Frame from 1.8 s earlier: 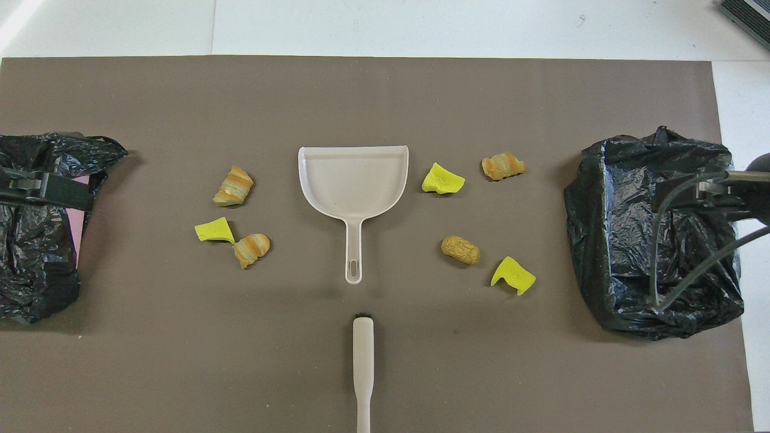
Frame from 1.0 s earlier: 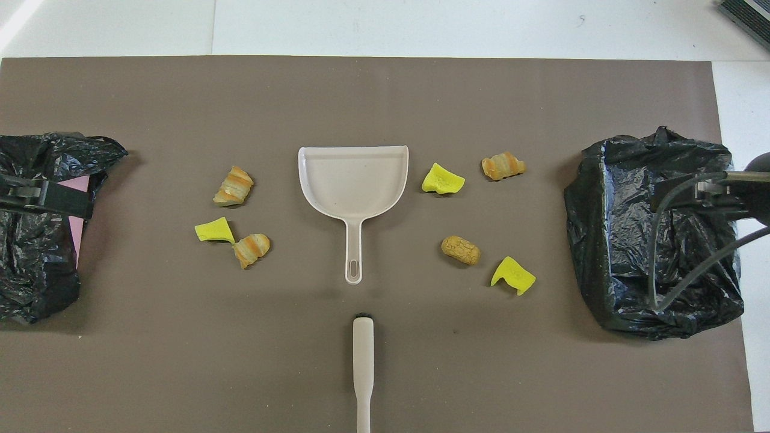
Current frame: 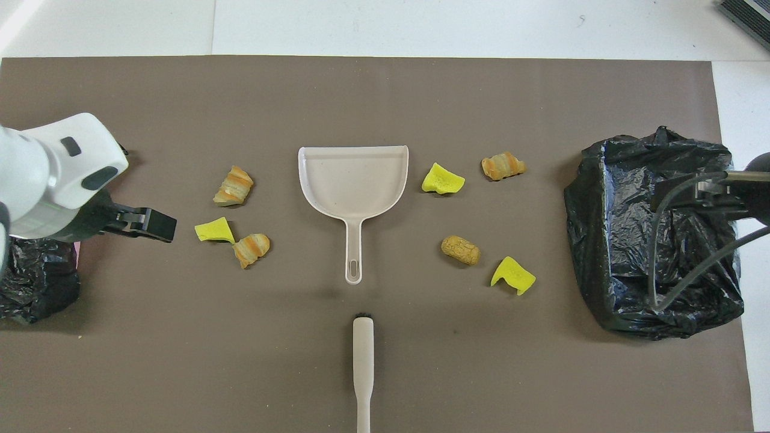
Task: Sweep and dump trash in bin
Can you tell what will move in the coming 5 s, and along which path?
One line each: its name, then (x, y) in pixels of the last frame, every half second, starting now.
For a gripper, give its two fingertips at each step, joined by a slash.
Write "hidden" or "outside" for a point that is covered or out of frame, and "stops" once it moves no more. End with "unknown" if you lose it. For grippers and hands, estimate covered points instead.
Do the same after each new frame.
beige hand brush: (363, 379) (363, 379) (363, 379) (363, 379) (363, 379) (363, 379) (363, 379) (346, 376) (301, 358) (258, 331) (198, 289)
robot's left gripper: (171, 234)/(108, 227) (260, 275)/(203, 268) (334, 326)/(280, 318) (378, 380)/(329, 372) (384, 411)/(338, 405) (385, 418)/(341, 415) (374, 421)/(352, 419) (354, 413)/(342, 413) (310, 392)/(296, 393) (271, 362)/(258, 363) (213, 324)/(199, 326)
robot's right gripper: (726, 210)/(655, 203) (726, 210)/(655, 203) (726, 212)/(656, 204) (731, 214)/(661, 206) (613, 189)/(552, 186) (480, 192)/(429, 188) (403, 215)/(356, 211) (375, 231)/(331, 231) (368, 239)/(342, 239) (362, 236)/(348, 236) (372, 225)/(358, 230)

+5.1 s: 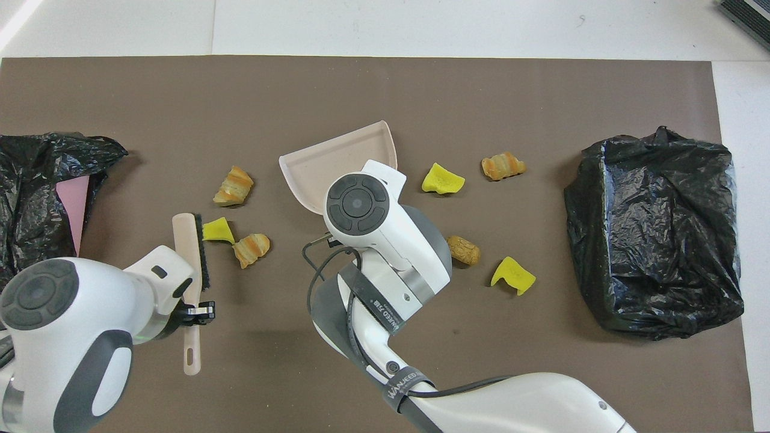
beige dustpan: (346, 179) (348, 202) (351, 223) (352, 243) (353, 255) stops
beige hand brush: (190, 284) (180, 246) (181, 228) (207, 239) (253, 256) (292, 269) (255, 242) (259, 240) (286, 257) (264, 251) (229, 239)
striped croissant piece: (233, 186) (233, 186) (233, 186) (246, 188) (282, 194) (297, 198) (292, 206) (298, 211) (320, 223) hidden hidden
striped croissant piece: (250, 249) (250, 249) (250, 249) (261, 250) (291, 264) (317, 281) stops
yellow wedge scrap: (214, 230) (214, 230) (216, 231) (238, 230) (279, 239) (320, 251) (328, 251) (328, 250) (332, 254) (343, 264) (353, 272)
robot's left gripper: (203, 318)/(190, 320) (164, 269)/(151, 270) (178, 261)/(166, 260) (197, 271)/(186, 269) (254, 285)/(242, 284) (301, 304)/(289, 303) (269, 275)/(256, 276) (239, 256)/(227, 255) (274, 289)/(263, 285) (268, 290)/(257, 286) (224, 272)/(212, 271)
robot's right gripper: (373, 228)/(359, 233) (394, 229)/(383, 239) (404, 233)/(398, 246) (405, 239)/(404, 254) (409, 245)/(409, 260) stops

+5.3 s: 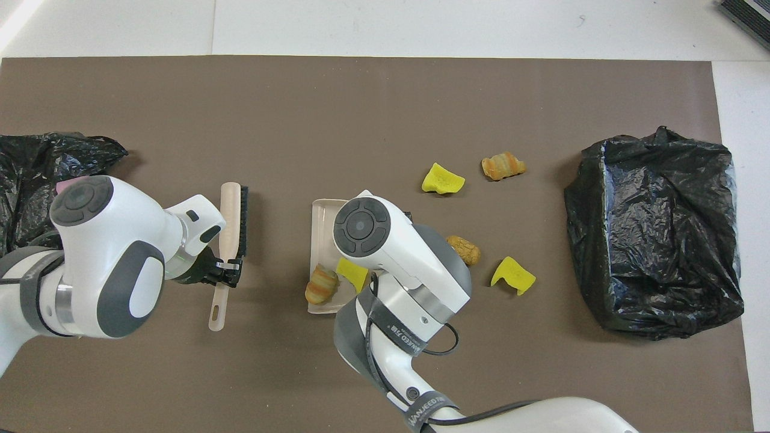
beige dustpan: (353, 255) (353, 255) (353, 255) (353, 255) (354, 255) (358, 253) (396, 238) (488, 206) (633, 199) (700, 212) (702, 224)
beige hand brush: (229, 248) (248, 274) (254, 281) (254, 281) (252, 276) (232, 256) (217, 243) (247, 265) (307, 312) (327, 332) (332, 339)
striped croissant piece: hidden hidden hidden hidden hidden (354, 236) (392, 219) (485, 181) (626, 175) (687, 188) (660, 205)
striped croissant piece: (321, 285) (321, 285) (321, 285) (322, 285) (323, 285) (326, 281) (361, 267) (449, 242) (588, 235) (648, 249) (618, 242)
yellow wedge scrap: (353, 272) (353, 272) (353, 272) (353, 272) (354, 272) (357, 270) (395, 256) (489, 227) (631, 224) (694, 234) (658, 252)
robot's left gripper: (232, 279)/(220, 280) (253, 305)/(241, 305) (260, 312)/(248, 312) (260, 311)/(248, 311) (260, 310)/(248, 311) (240, 283)/(228, 284) (217, 267)/(205, 269) (255, 293)/(242, 295) (322, 339)/(309, 341) (341, 362)/(329, 364) (350, 362)/(323, 367)
robot's right gripper: (410, 246)/(410, 261) (411, 246)/(411, 261) (411, 246)/(411, 261) (412, 246)/(412, 261) (412, 245)/(412, 260) (414, 244)/(414, 258) (433, 227)/(433, 242) (563, 190)/(564, 207) (720, 188)/(721, 207) outside outside

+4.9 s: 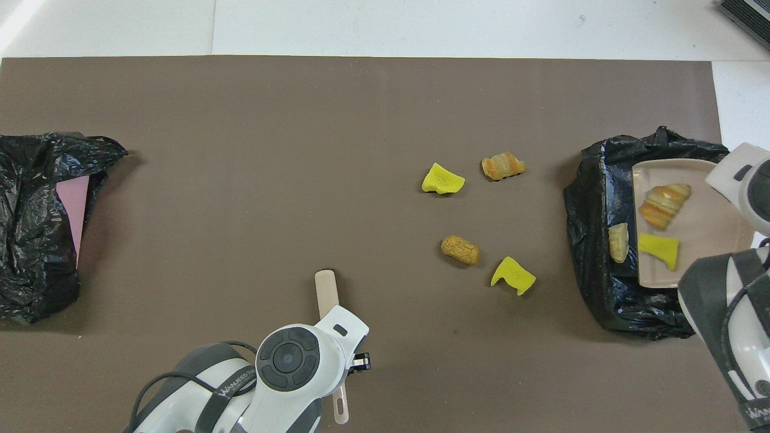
beige dustpan: (699, 223) (714, 228) (705, 200) (602, 159) (496, 141) (444, 140) (404, 147) (381, 155) (351, 176) (336, 186) (333, 190)
striped croissant piece: (664, 204) (640, 208) (639, 207) hidden hidden (639, 207) stops
yellow wedge scrap: (659, 249) (650, 267) (650, 267) hidden (650, 267) stops
robot's left gripper: (348, 366)/(328, 370) (317, 304)/(272, 313) (247, 239)/(202, 246) (177, 204)/(128, 209) (138, 194)/(79, 196) (125, 194)/(63, 195) (116, 194)/(55, 196) (116, 194)/(54, 196) (115, 191)/(52, 189) (107, 187)/(44, 185) (106, 186)/(42, 183)
robot's right gripper: outside outside outside (679, 154)/(672, 174) (543, 172)/(528, 184) (487, 182)/(470, 189) (425, 195)/(409, 199) (394, 204)/(379, 206) (358, 228)/(343, 229) (343, 237)/(327, 237) (344, 236)/(307, 233)

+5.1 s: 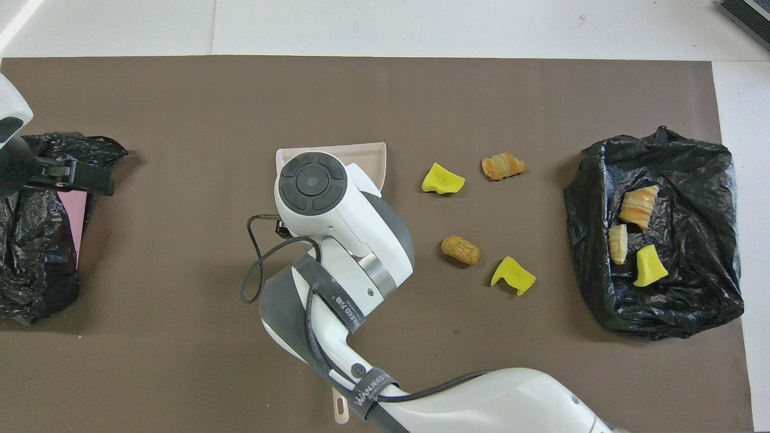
beige dustpan: (332, 190) (332, 190) (332, 190) (332, 190) (332, 190) (333, 190) (334, 190) (335, 191) (338, 190) (333, 183) (318, 183)
beige hand brush: (332, 339) (332, 339) (332, 339) (333, 339) (336, 339) (351, 338) (410, 333) (487, 319) (542, 306) (537, 298) (495, 288)
yellow notched scrap: (514, 275) (514, 275) (514, 275) (514, 275) (514, 275) (514, 275) (514, 275) (514, 275) (514, 275) (502, 271) (472, 267)
robot's left gripper: (106, 186)/(42, 183) (116, 185)/(53, 179) (197, 169)/(142, 158) (292, 184)/(245, 176) (336, 224)/(291, 219) (346, 233)/(301, 232) (347, 240)/(319, 239) (346, 242)/(319, 242) (341, 245)/(327, 245) (311, 234)/(297, 230) (274, 234)/(263, 225)
robot's right gripper: (343, 240)/(305, 237) (343, 325)/(304, 327) (357, 372)/(319, 377) (360, 381)/(327, 387) (350, 383)/(337, 385) (352, 387)/(339, 389) (419, 389)/(405, 389) (489, 374)/(475, 372) (557, 351)/(542, 347) (541, 339)/(527, 335) (484, 326)/(471, 321)

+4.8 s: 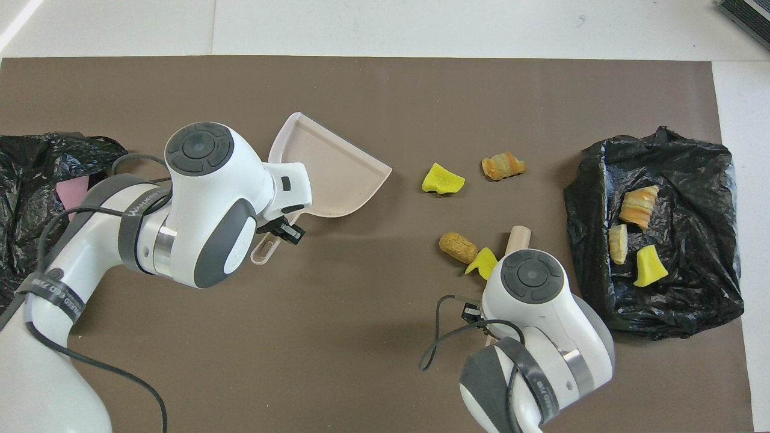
beige dustpan: (321, 177) (311, 198) (336, 228) (348, 247) (349, 253) (350, 252) (350, 250) stops
beige hand brush: (505, 293) (471, 276) (495, 270) (449, 288) (412, 278) (457, 240) (527, 200) (549, 191) (476, 218) (411, 253) (393, 260)
yellow crumpled scrap: (443, 180) (443, 180) (443, 180) (443, 180) (443, 180) (443, 180) (443, 180) (438, 183) (414, 194) (356, 219) (340, 233)
striped croissant piece: (503, 166) (503, 166) (503, 166) (503, 166) (503, 166) (503, 166) (503, 166) (492, 169) (440, 182) (378, 212) (359, 222)
brown nugget: (458, 248) (435, 243) (434, 243) (412, 247) (371, 249) (370, 245) (366, 242) (363, 237) (363, 236) (348, 253) (347, 263)
yellow notched scrap: (485, 265) (443, 273) (443, 273) (433, 277) hidden (412, 255) (413, 253) (412, 251) (412, 250) (391, 265) (383, 267)
robot's left gripper: (287, 233)/(275, 225) (254, 237)/(245, 225) (276, 257)/(270, 243) (284, 278)/(279, 263) (294, 282)/(290, 267) (288, 276)/(285, 261) (283, 273)/(280, 259) (285, 274)/(280, 260) stops
robot's right gripper: (503, 333)/(491, 329) (470, 317)/(457, 314) (511, 305)/(498, 307) (470, 334)/(457, 337) (419, 327)/(406, 330) (473, 286)/(459, 289) (561, 236)/(547, 239) (574, 226)/(561, 228) (501, 248)/(489, 252) (442, 295)/(430, 300) (420, 306)/(407, 311)

